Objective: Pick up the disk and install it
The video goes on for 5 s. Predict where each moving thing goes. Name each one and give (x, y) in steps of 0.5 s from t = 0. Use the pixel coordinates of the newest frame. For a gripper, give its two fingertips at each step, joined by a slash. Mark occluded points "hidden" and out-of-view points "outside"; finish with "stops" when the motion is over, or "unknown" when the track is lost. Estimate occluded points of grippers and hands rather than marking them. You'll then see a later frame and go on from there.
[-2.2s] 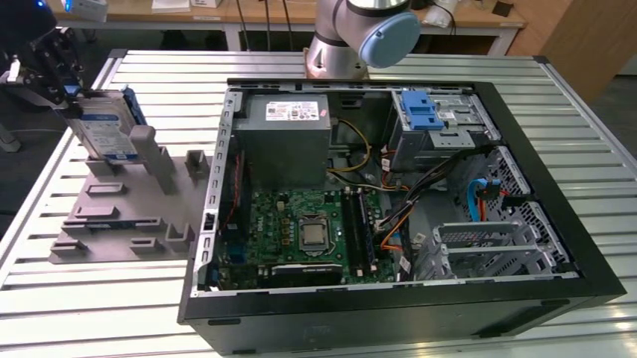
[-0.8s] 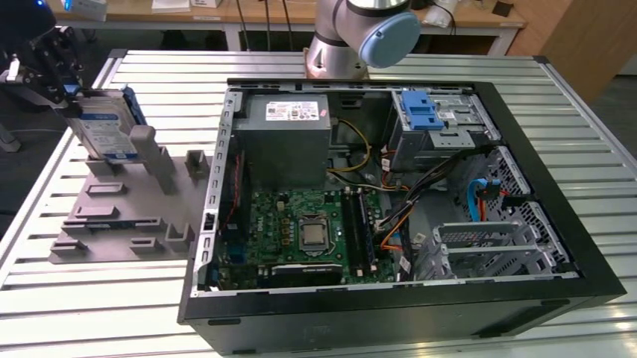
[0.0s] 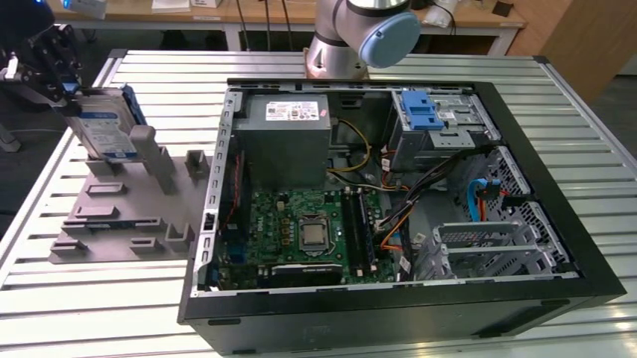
hard disk in blue caddy: (108, 125) (107, 124) (106, 122) (105, 120) (103, 119) (103, 117) (102, 115) (100, 114) (99, 112) stops
black robot gripper: (73, 111)/(78, 96) (72, 110)/(77, 95) (71, 108)/(76, 93) (70, 105)/(75, 91) (68, 103)/(73, 88) (67, 102)/(72, 87) (66, 100)/(71, 85) (64, 98)/(69, 83) (63, 96)/(68, 81) (62, 94)/(67, 80) (60, 91)/(65, 77)

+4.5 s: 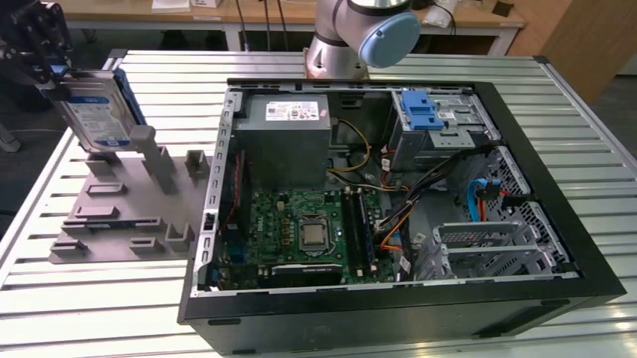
hard disk in blue caddy: (99, 110) (97, 108) (96, 105) (94, 103) (94, 102) (93, 99) (91, 97) (91, 95) (90, 94) stops
black robot gripper: (62, 94)/(67, 80) (60, 91)/(65, 77) (59, 88)/(64, 74) (57, 85)/(62, 70) (56, 84)/(61, 69) (54, 81)/(59, 66) (52, 78)/(57, 63) (51, 76)/(56, 61) (49, 74)/(55, 59) (47, 72)/(53, 57) (46, 69)/(52, 54)

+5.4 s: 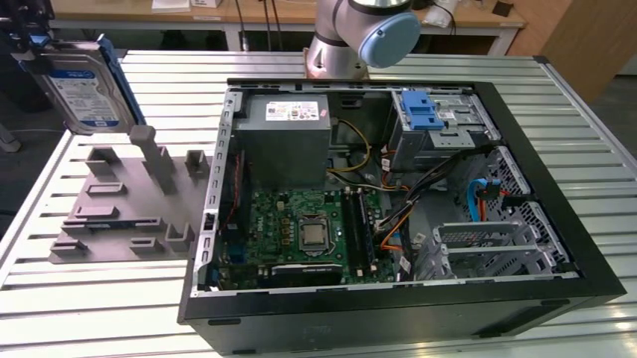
hard disk in blue caddy: (87, 87) (85, 85) (84, 83) (83, 81) (82, 79) (82, 77) (81, 76) (80, 74) (79, 72) stops
black robot gripper: (45, 67)/(51, 52) (43, 64)/(49, 49) (41, 61)/(47, 46) (40, 59)/(46, 44) (39, 57)/(45, 42) (37, 55)/(43, 40) (36, 53)/(42, 38) (35, 50)/(40, 35) (33, 48)/(39, 33) (32, 46)/(38, 31) (31, 43)/(37, 28)

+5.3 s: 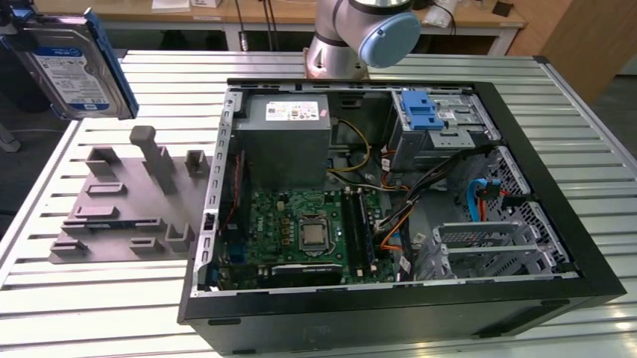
hard disk in blue caddy: (76, 68) (74, 65) (73, 61) (70, 56) (67, 51) (65, 46) (62, 41) (59, 36) (57, 31) (54, 25) (52, 25)
black robot gripper: (30, 42)/(36, 27) (27, 39)/(33, 24) (24, 35)/(30, 20) (20, 28)/(27, 14) (16, 22)/(23, 8) (12, 16)/(19, 3) (9, 9)/(16, 0) outside outside outside outside

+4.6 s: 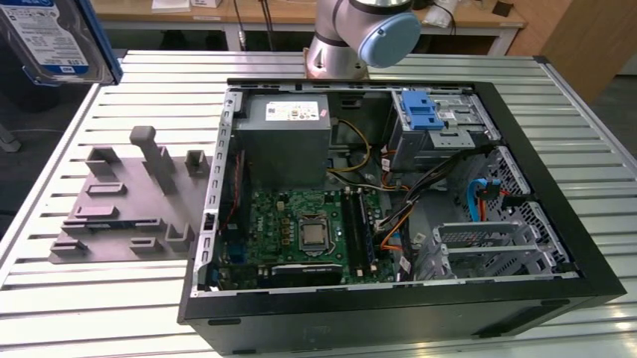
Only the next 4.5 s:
hard disk in blue caddy: (54, 24) (51, 26) (48, 30) (51, 31) (55, 31) (60, 31) (66, 31) (70, 31) (75, 32) (80, 32)

